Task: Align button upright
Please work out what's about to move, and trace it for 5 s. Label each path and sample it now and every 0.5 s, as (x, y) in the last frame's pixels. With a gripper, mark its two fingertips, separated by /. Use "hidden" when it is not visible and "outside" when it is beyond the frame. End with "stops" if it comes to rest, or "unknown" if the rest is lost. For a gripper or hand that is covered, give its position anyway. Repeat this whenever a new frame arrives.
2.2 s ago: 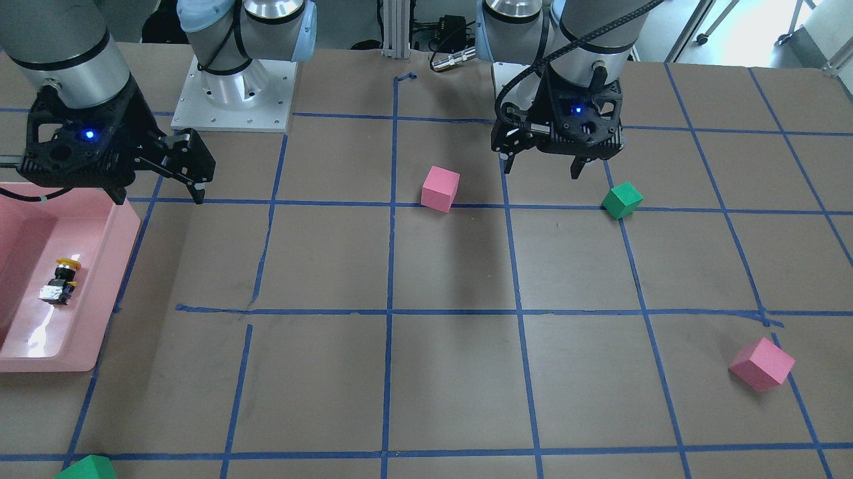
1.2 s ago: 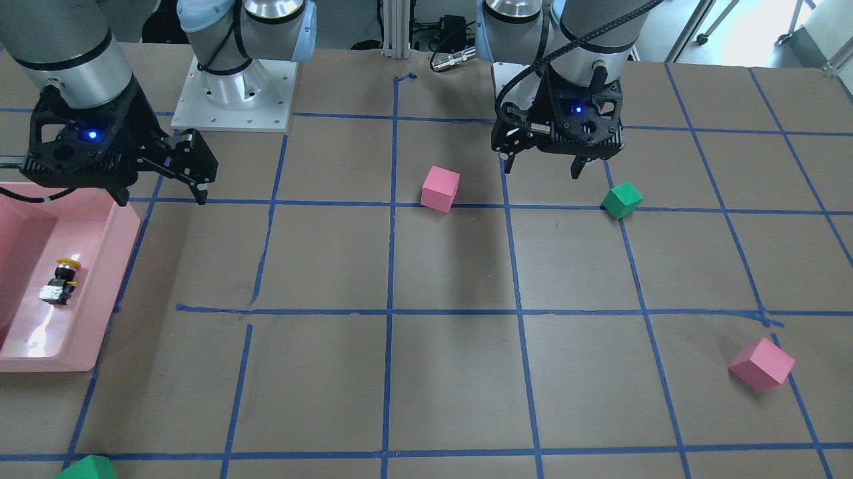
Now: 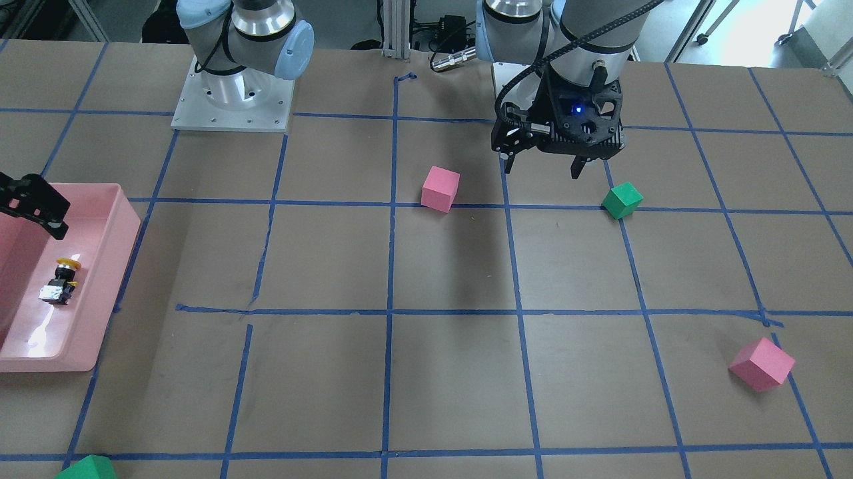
yellow-capped black push button: (60, 281) (60, 281) (60, 281) (60, 281) (60, 281) (55, 281) (36, 280) (17, 280) (75, 290) (210, 311) (344, 332)
robot's right gripper: (61, 235)/outside (47, 264)/outside (61, 277)/(8, 271) (81, 273)/(31, 267) (87, 274)/(37, 268) (81, 275)/(52, 271) (51, 275)/(32, 272) (14, 266)/outside (103, 274)/(81, 271) (285, 309)/(265, 310) (371, 319)/(353, 321)

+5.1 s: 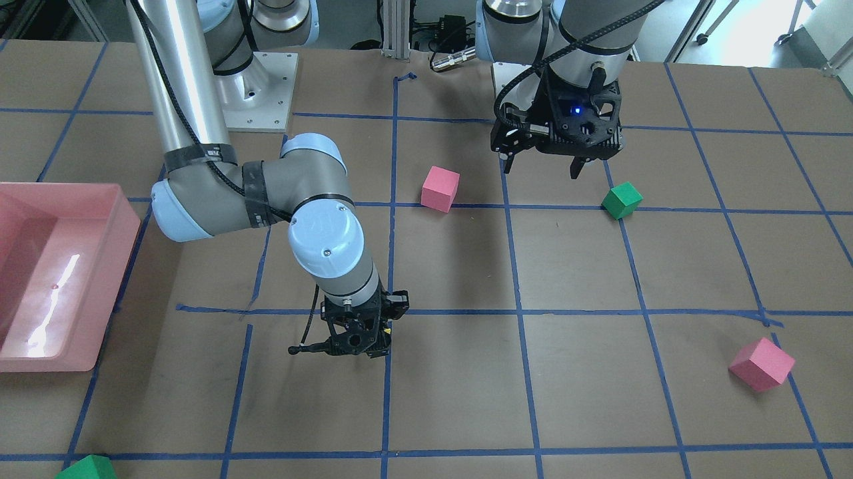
yellow-capped black push button: (381, 338) hidden hidden hidden (403, 333) stops
robot's left gripper: (568, 174)/(508, 170) (569, 174)/(508, 170) (569, 174)/(508, 170) (568, 174)/(508, 170) (567, 175)/(506, 171) (548, 203)/(491, 199) (490, 239)/(438, 231) (462, 255)/(413, 248) (435, 281)/(387, 276) (420, 298)/(374, 297) (413, 311)/(370, 311)
robot's right gripper: (384, 321)/(367, 323) (425, 331)/(408, 333) (413, 325)/(397, 326) (418, 320)/(387, 322) (403, 300)/(350, 302) (308, 254)/(246, 252) (267, 224)/(201, 220) (269, 210)/(202, 213) (255, 204)/(186, 209) (248, 203)/(178, 207) (247, 204)/(177, 207)

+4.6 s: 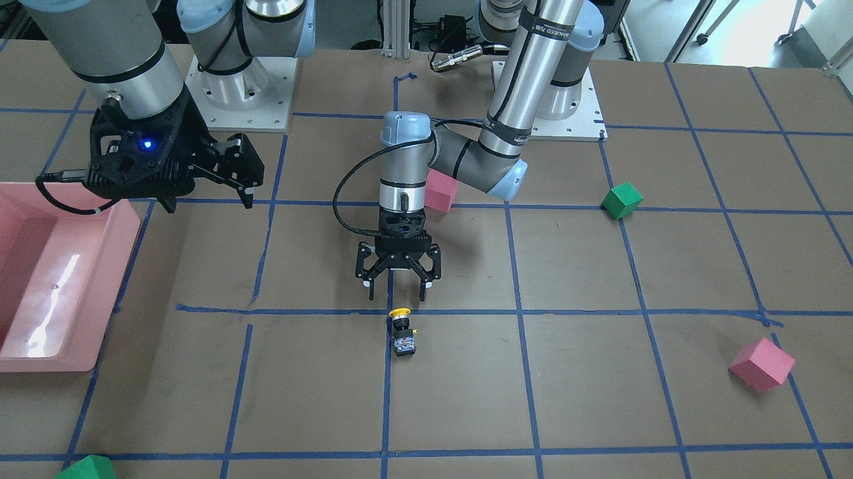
yellow-capped black push button: (403, 333) (403, 333) (403, 333) (403, 333) (403, 332) (403, 322) (403, 312) (403, 295) (391, 288) (384, 290) (383, 294)
robot's left gripper: (419, 299)/(374, 299) (412, 313)/(369, 312) (411, 315)/(372, 314) (414, 316)/(384, 316) (411, 316)/(390, 316) (408, 312)/(386, 312) (409, 298)/(385, 299) (413, 273)/(390, 274) (397, 261)/(374, 263) (395, 272)/(374, 278) (390, 273)/(369, 280)
robot's right gripper: (248, 203)/(178, 207) (247, 204)/(177, 207) (248, 198)/(178, 201) (241, 191)/(171, 194) (227, 188)/(157, 189) stops

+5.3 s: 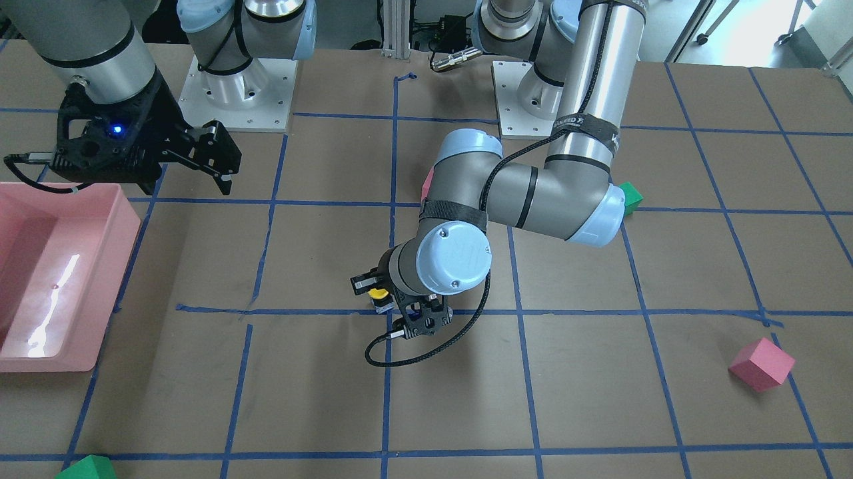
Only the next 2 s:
robot's left gripper: (391, 272)/(367, 280) (405, 262)/(359, 277) (436, 218)/(383, 223) (508, 165)/(450, 158) (590, 182)/(525, 177)

